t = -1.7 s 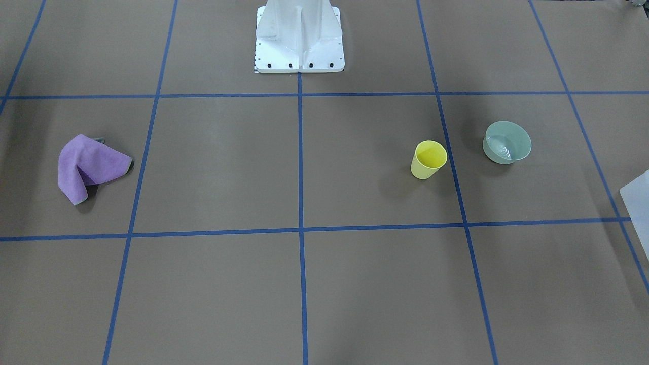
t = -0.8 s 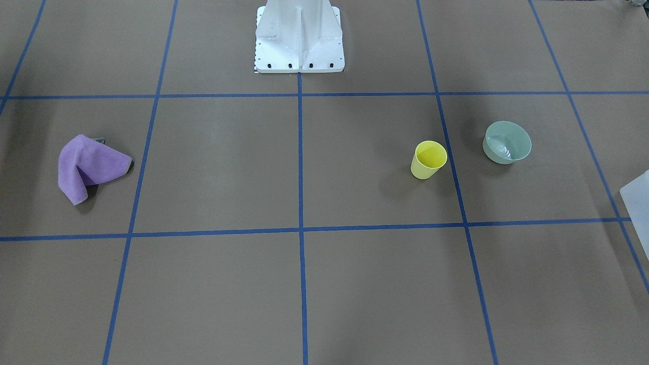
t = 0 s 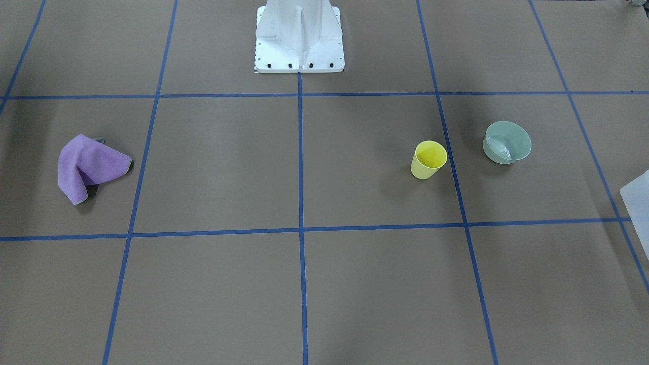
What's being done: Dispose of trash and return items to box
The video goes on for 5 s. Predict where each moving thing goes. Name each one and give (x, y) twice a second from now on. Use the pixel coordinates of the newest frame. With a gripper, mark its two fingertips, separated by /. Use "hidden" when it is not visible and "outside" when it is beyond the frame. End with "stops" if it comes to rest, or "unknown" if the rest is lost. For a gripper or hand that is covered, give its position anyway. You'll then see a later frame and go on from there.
robot's left gripper: outside outside outside outside outside/(629, 151) (583, 152)/(553, 154) (540, 145)/(511, 147) (547, 132)/(519, 133) (539, 145)/(514, 145) (525, 149)/(519, 149) (520, 142)/(519, 142)

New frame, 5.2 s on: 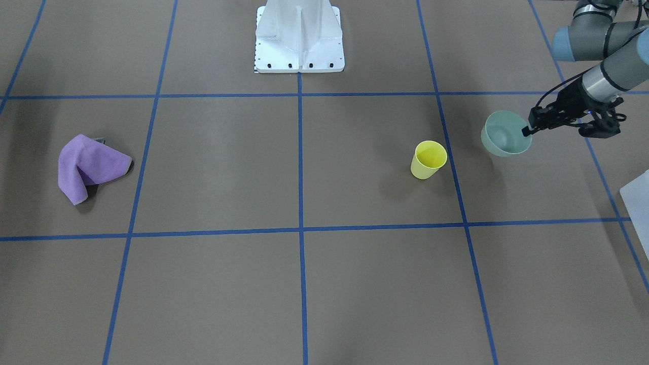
pale green bowl: (506, 134) (568, 151) (646, 182) hidden hidden hidden hidden hidden hidden hidden hidden
robot's left gripper: (525, 134)/(524, 134) (589, 149)/(589, 149) outside outside outside outside outside outside outside outside outside

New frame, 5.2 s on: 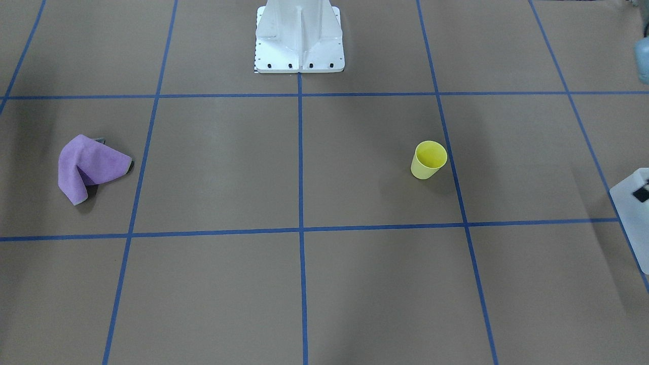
purple cloth: (89, 166) (89, 166) (89, 166) (89, 167) (88, 168) (87, 168) (87, 168) (87, 168) (85, 167) (81, 165) (76, 163)
robot's left gripper: outside/(641, 198) (517, 173)/(489, 188) (501, 171)/(473, 185) (500, 169)/(472, 183) (499, 169)/(470, 182) (487, 167)/(456, 177) (485, 166)/(454, 175) stops
robot's right gripper: outside outside (78, 137)/(35, 143) (100, 146)/(59, 149) (88, 153)/(57, 155) (40, 156)/(39, 156) (51, 158)/(43, 158) (86, 158)/(43, 160) (86, 158)/(56, 159) (77, 158)/(76, 158) (59, 142)/(57, 142)

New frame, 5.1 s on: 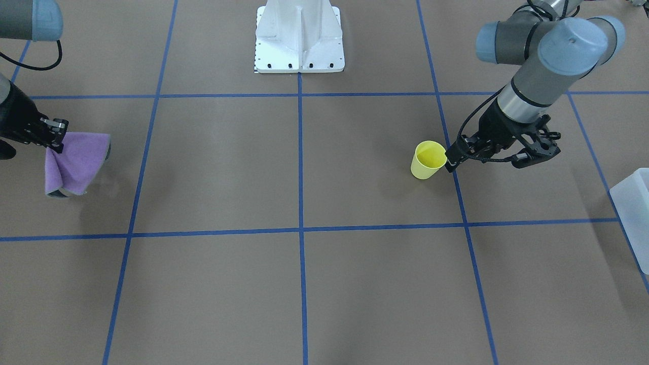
yellow cup: (428, 160) (428, 160) (428, 160) (422, 160) (410, 158) (460, 168) (530, 181) (600, 194) hidden hidden hidden
purple cloth: (75, 162) (59, 162) (42, 162) (30, 161) (24, 160) hidden hidden hidden hidden hidden hidden
robot's left gripper: (480, 161)/(449, 169) (474, 154)/(445, 159) (467, 150)/(438, 155) (454, 152)/(433, 155) (423, 158)/(422, 158) (427, 145)/(426, 145) (496, 168)/(496, 168) (613, 189)/(612, 189) outside outside outside
robot's right gripper: (53, 139)/(52, 139) (26, 134)/(25, 133) (15, 134)/(13, 134) (5, 134)/(3, 134) outside outside outside outside outside outside outside

